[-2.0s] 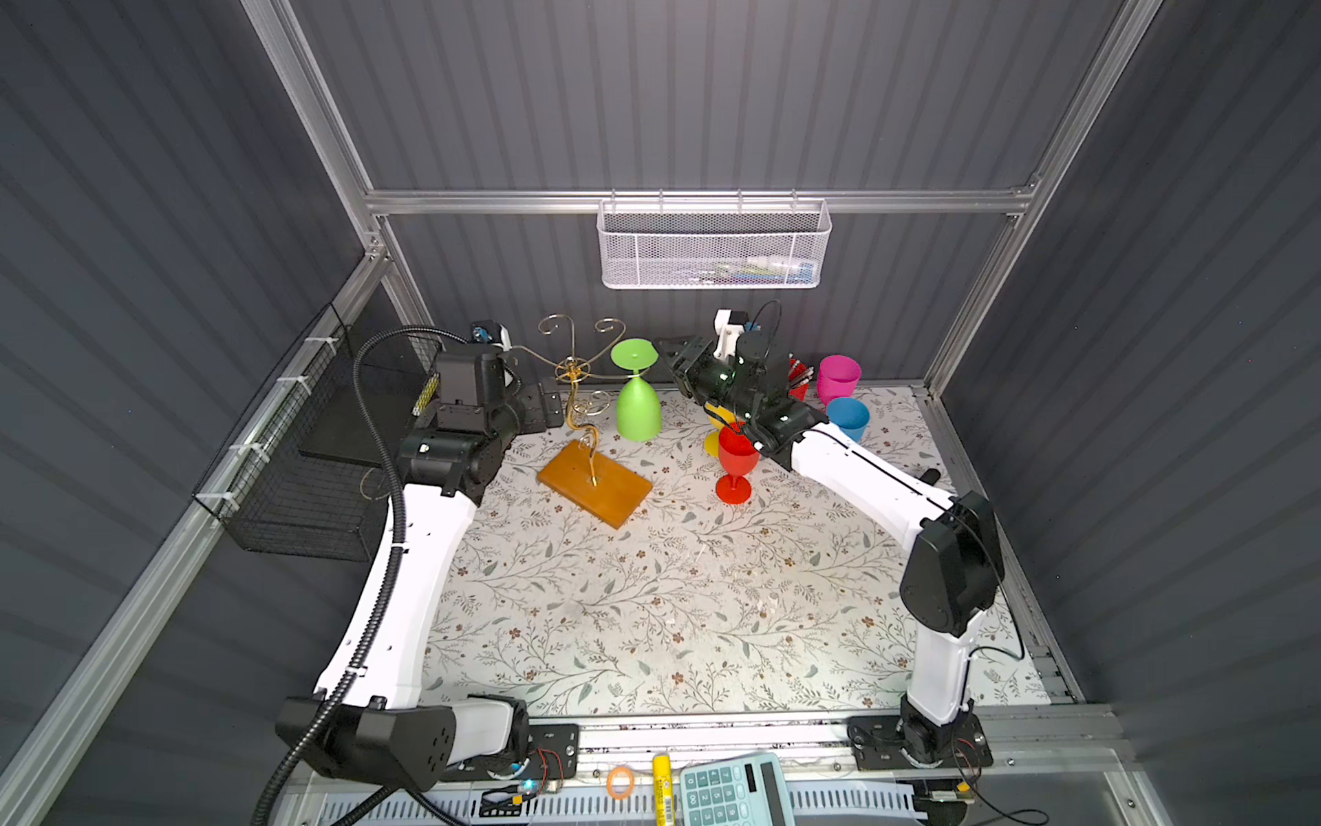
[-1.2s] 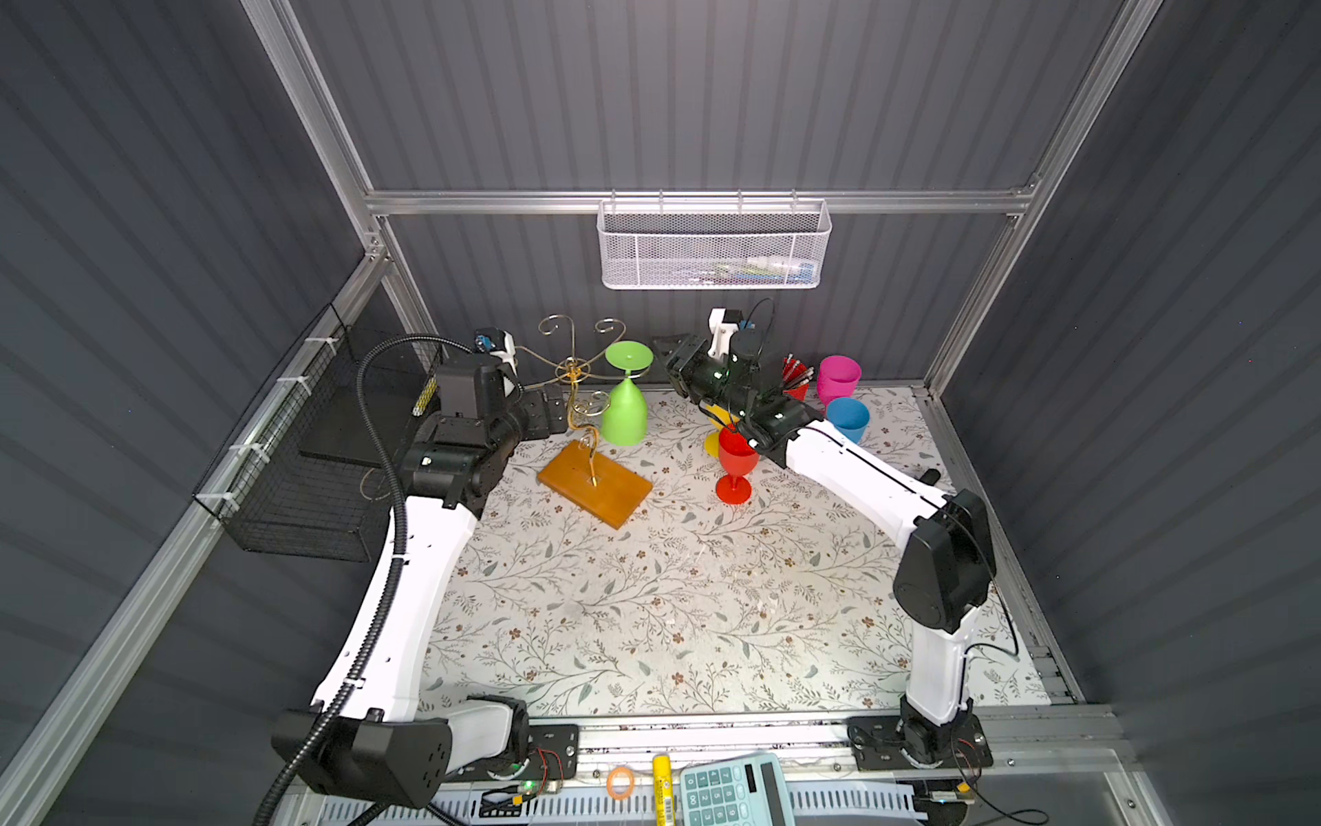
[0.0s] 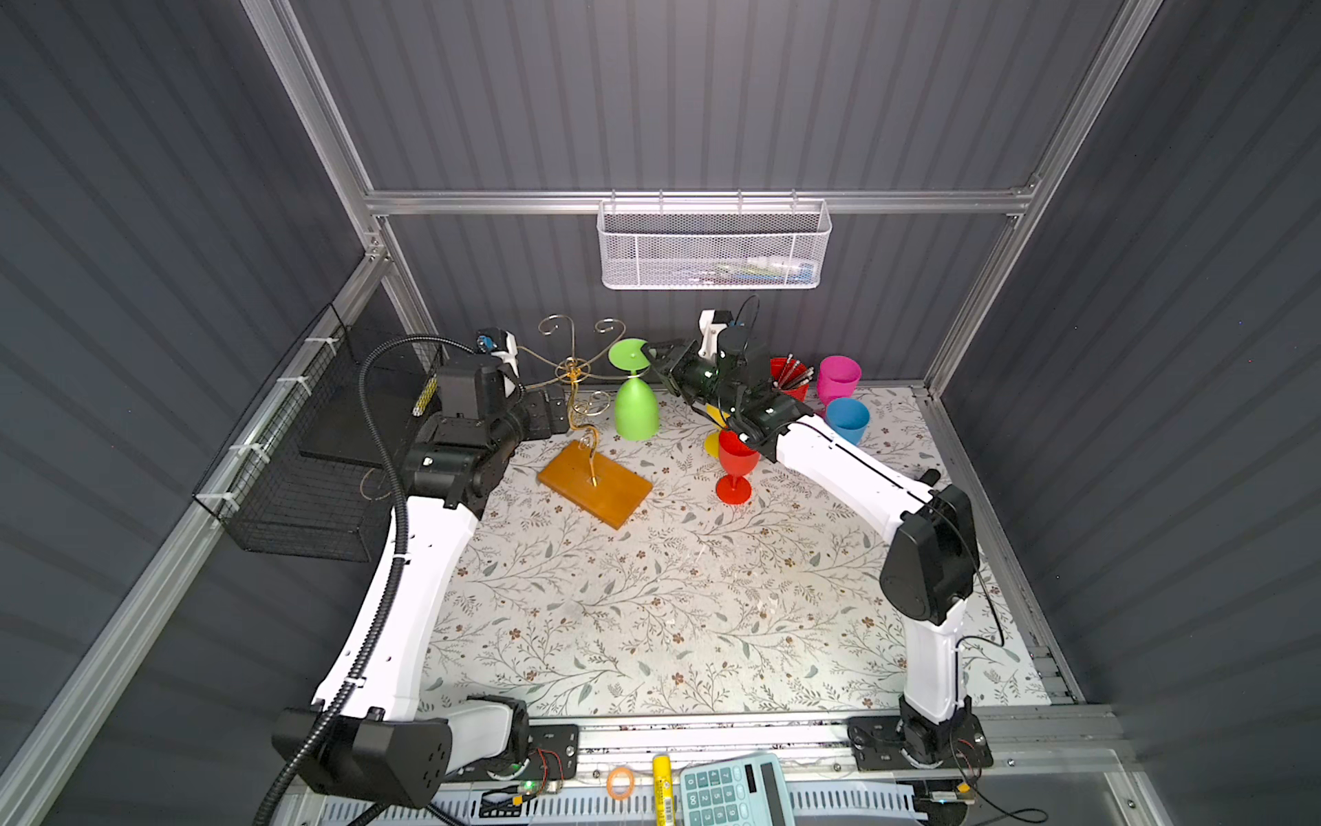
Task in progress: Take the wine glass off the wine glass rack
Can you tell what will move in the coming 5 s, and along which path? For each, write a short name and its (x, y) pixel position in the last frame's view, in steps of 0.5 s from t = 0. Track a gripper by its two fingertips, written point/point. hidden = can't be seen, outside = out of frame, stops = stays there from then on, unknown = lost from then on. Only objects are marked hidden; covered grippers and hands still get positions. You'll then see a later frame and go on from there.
green wine glass: (636, 394) (636, 387) (636, 383) (640, 376) (646, 370) (643, 374) (632, 369) stops

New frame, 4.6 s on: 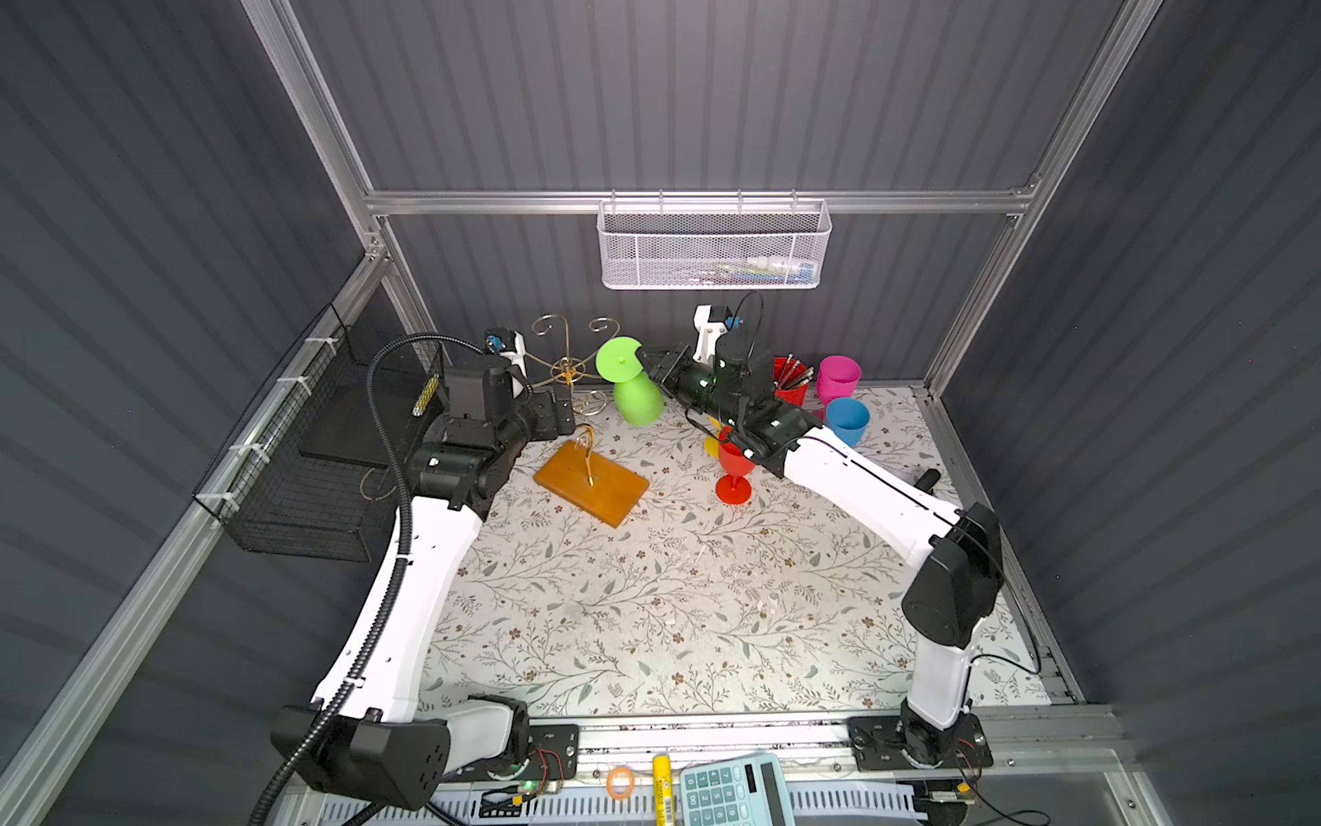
green wine glass: (632, 384) (630, 370) (628, 356) (645, 350) (707, 366) (719, 429) (686, 488) (653, 496) (640, 500) stops
robot's left gripper: (512, 396)/(569, 392) (513, 396)/(570, 392) (515, 396)/(572, 393) (517, 396)/(574, 394) (515, 404)/(574, 399) (516, 499)/(563, 475) (550, 559)/(578, 520) (575, 574)/(589, 537) (591, 570)/(599, 538) (599, 561)/(603, 538) (604, 552)/(604, 551)
robot's right gripper: (635, 352)/(636, 354) (622, 344)/(623, 345) (629, 324)/(630, 326) (647, 317)/(648, 318) (716, 327)/(717, 328) (723, 436)/(725, 435) (665, 540)/(667, 538) (622, 564)/(623, 561) (615, 562)/(615, 560) (603, 572)/(604, 570) (603, 570)/(604, 568)

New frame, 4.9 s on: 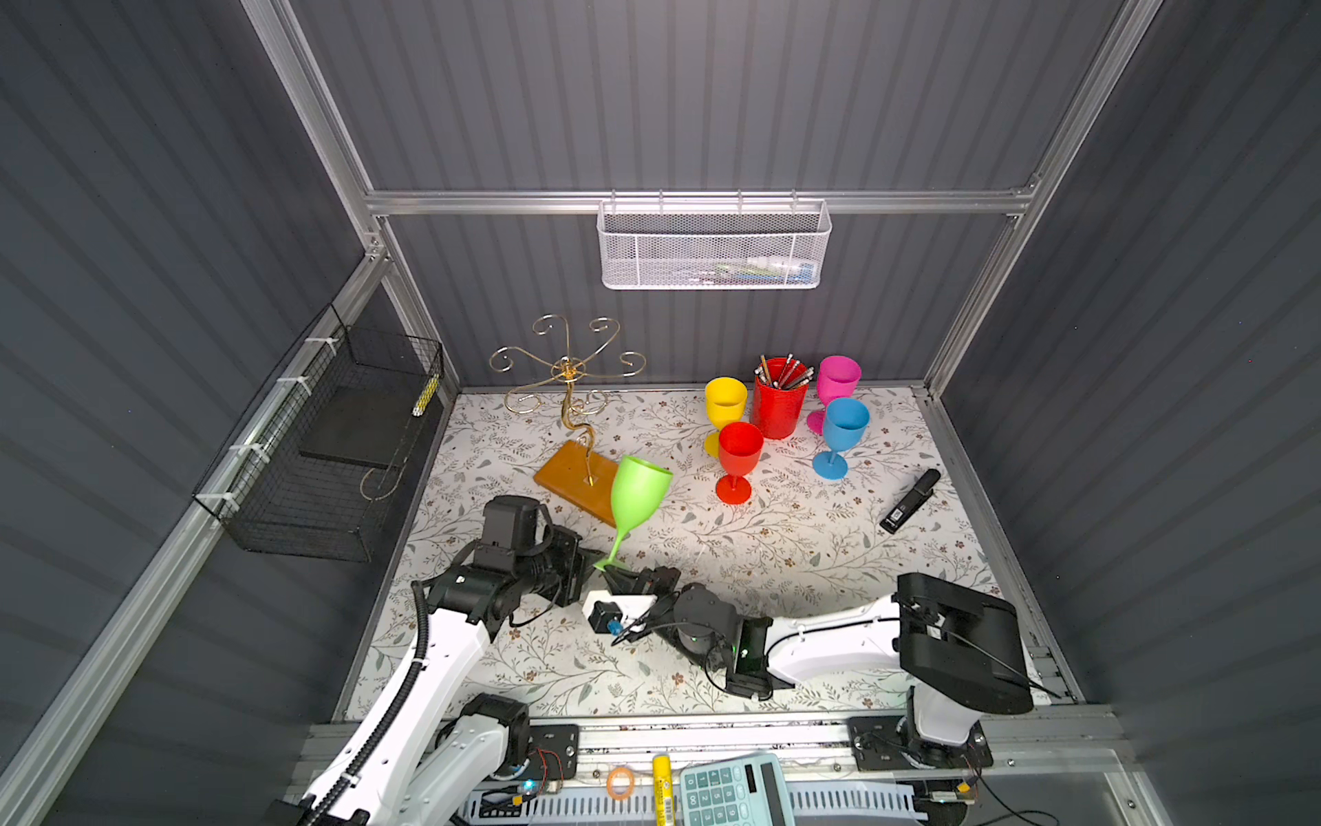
green wine glass: (636, 504) (637, 504) (638, 505) (652, 500) (668, 492) (670, 487) (670, 484) (684, 477) (749, 457) (813, 457) (810, 461)
robot's left gripper: (604, 552)/(604, 551) (602, 550)/(602, 549) (604, 548)/(604, 547) (611, 532)/(611, 531) (632, 512)/(632, 511) (641, 501)/(641, 501) (643, 500)/(643, 500) (638, 510)/(643, 493) (615, 515)/(636, 494) (590, 544)/(622, 523) (569, 553)/(607, 532)
robot's right gripper: (603, 571)/(604, 568) (601, 578)/(611, 557) (643, 582)/(669, 537) (701, 501)/(730, 472) (685, 488)/(712, 473) (669, 484)/(695, 472) (652, 489)/(668, 481) (661, 485)/(663, 484) (751, 457)/(752, 456) (807, 457)/(808, 457) (787, 454)/(788, 453)

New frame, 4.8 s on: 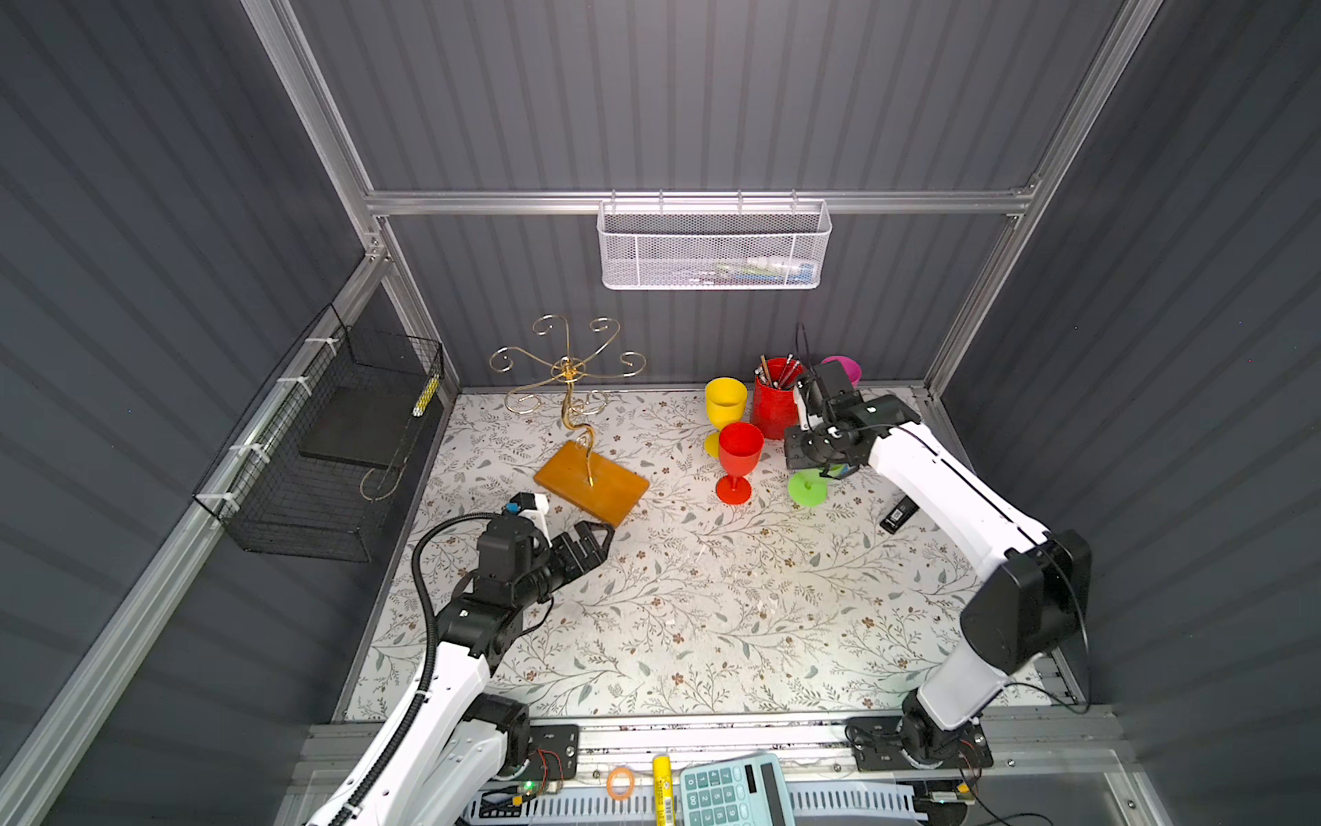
robot's left gripper: (576, 547)/(612, 527) (566, 557)/(604, 536) (562, 557)/(601, 535) (546, 546)/(588, 523) (527, 540)/(572, 514) (495, 531)/(545, 504) (491, 530)/(544, 510) (487, 518)/(537, 500) (497, 514)/(547, 504) (510, 509)/(557, 503) (512, 499)/(560, 495)
robot's right gripper: (797, 453)/(799, 453) (781, 455)/(782, 455) (768, 458)/(788, 455) (781, 434)/(827, 429) (826, 466)/(883, 466) (848, 482)/(904, 486) (861, 495)/(915, 503) (858, 494)/(913, 499) (866, 496)/(920, 503) (871, 497)/(924, 507) (863, 480)/(913, 486)

